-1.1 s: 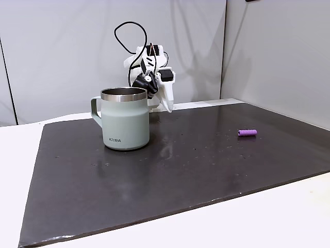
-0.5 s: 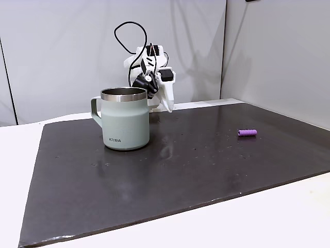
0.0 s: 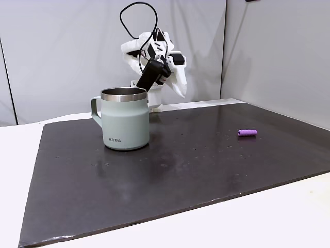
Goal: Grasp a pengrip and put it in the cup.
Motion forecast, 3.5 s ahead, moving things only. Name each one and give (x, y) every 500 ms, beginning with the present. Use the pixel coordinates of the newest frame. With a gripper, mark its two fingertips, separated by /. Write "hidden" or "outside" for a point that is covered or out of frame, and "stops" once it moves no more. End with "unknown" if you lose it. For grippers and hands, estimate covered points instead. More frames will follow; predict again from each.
purple pen grip: (247, 133) (247, 133) (247, 133) (247, 133) (247, 132) (242, 126) (235, 103) (182, 77)
white robot gripper: (184, 97)/(181, 96) (209, 98)/(206, 96) (230, 110)/(225, 108) (249, 123)/(240, 121) (255, 134)/(244, 130) (247, 127)/(243, 125) (240, 104)/(236, 102) (188, 78)/(184, 76)

